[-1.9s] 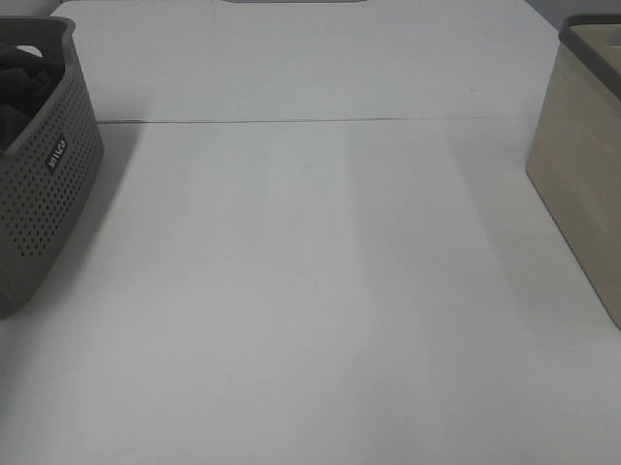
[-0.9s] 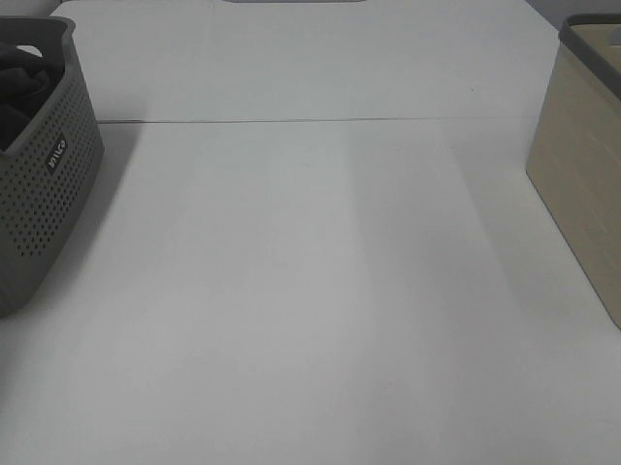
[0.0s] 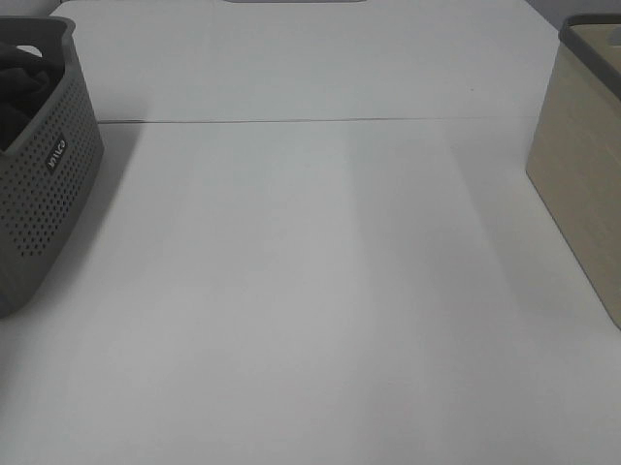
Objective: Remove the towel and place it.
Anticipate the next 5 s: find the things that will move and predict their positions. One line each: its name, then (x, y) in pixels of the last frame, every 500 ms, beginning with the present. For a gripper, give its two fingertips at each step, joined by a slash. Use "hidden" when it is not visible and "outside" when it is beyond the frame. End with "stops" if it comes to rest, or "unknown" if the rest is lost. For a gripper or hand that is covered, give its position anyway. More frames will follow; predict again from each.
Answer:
dark gray towel: (19, 95) (19, 95) (19, 95) (19, 95) (17, 101) (17, 80) (81, 74) (150, 73) (169, 77) (189, 80) (210, 84)
right gripper: outside outside outside outside outside outside outside (561, 144)/(567, 169) (461, 156)/(478, 187) (361, 168)/(390, 204) (303, 170)/(339, 208)

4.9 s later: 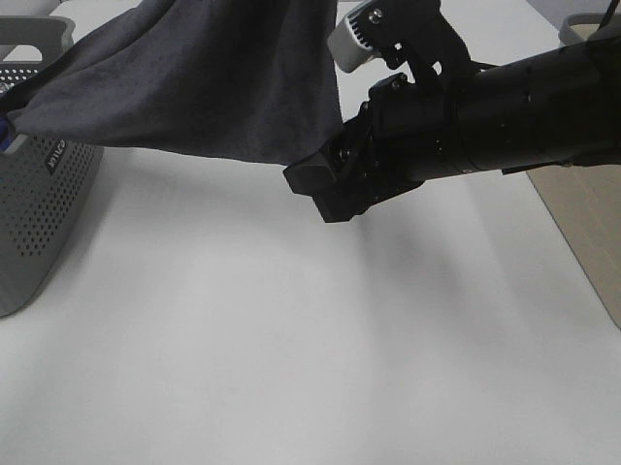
dark gray towel: (204, 82) (225, 87) (247, 91) (270, 96) (312, 109) (343, 109) (346, 98) (334, 92) (309, 92) (300, 87) (294, 77)
right gripper: (287, 176)/(326, 217) (345, 152)/(374, 183) (402, 127)/(423, 148) (456, 105)/(468, 116) outside outside outside outside outside outside outside

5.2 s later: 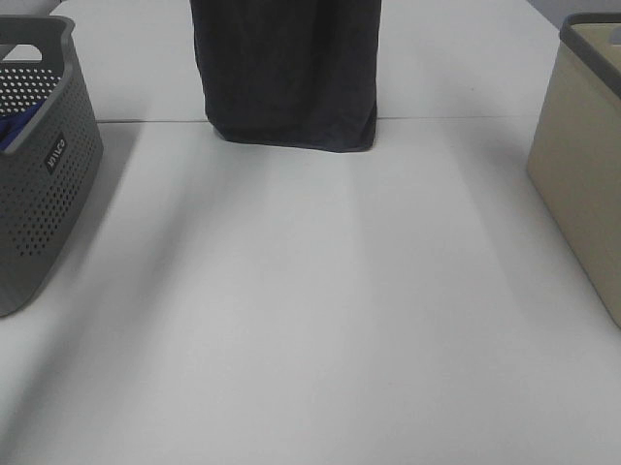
dark gray towel: (287, 73) (307, 74) (307, 78) (304, 84) (302, 89) (315, 151) (329, 213) (341, 273) (338, 303) (335, 332) (335, 336)
right gripper: outside outside outside outside outside outside outside (605, 309)/(617, 318) (601, 376)/(614, 386) (597, 443)/(611, 455) (588, 449)/(614, 461)

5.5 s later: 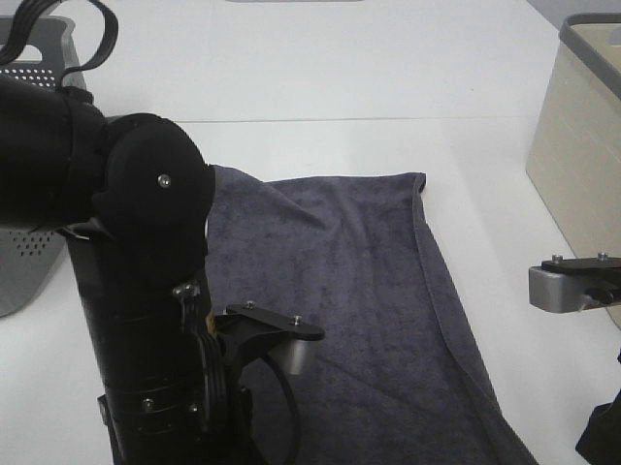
left gripper: outside outside (179, 289)/(246, 309) (145, 157)/(203, 156) (168, 163)/(221, 160) (182, 173)/(230, 168) (186, 188)/(231, 178) (194, 189)/(238, 177) (206, 189)/(247, 174) (221, 186)/(260, 178) (248, 185)/(255, 184)
right gripper: (579, 451)/(617, 463) (575, 393)/(619, 395) (543, 290)/(592, 288) (473, 131)/(523, 134) (442, 132)/(485, 137) (423, 149)/(461, 156) (416, 183)/(451, 193) (404, 188)/(438, 202) (399, 178)/(433, 192) (395, 175)/(419, 186) (407, 161)/(411, 164)

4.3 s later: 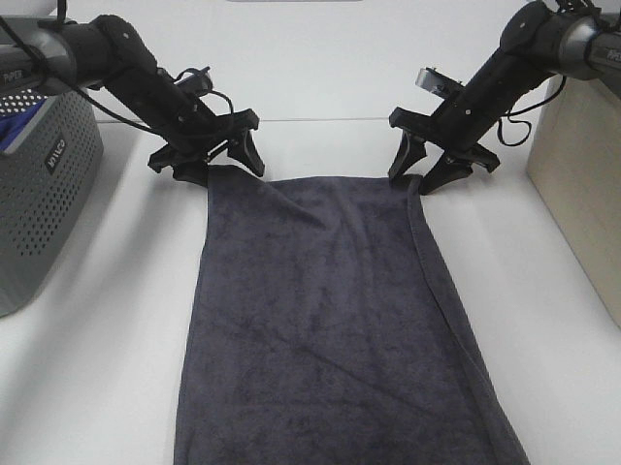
dark gray towel: (335, 337) (341, 332) (336, 318) (329, 304) (328, 298) (328, 296) (328, 303) (326, 308) stops
left gripper: (213, 186)/(261, 175) (239, 185)/(257, 182) (242, 148)/(249, 146) (232, 111)/(240, 109) (230, 102)/(238, 99) (231, 104)/(239, 101) (237, 126)/(245, 123) (236, 129)/(248, 125) (233, 118)/(254, 112) (235, 90)/(254, 83) (240, 101)/(259, 95)
right gripper: (391, 179)/(422, 194) (403, 165)/(414, 171) (405, 140)/(410, 143) (398, 108)/(403, 111) (396, 97)/(401, 100) (398, 98)/(403, 101) (395, 109)/(401, 113) (390, 117)/(400, 119) (390, 112)/(409, 112) (399, 94)/(434, 90) (391, 95)/(418, 94)

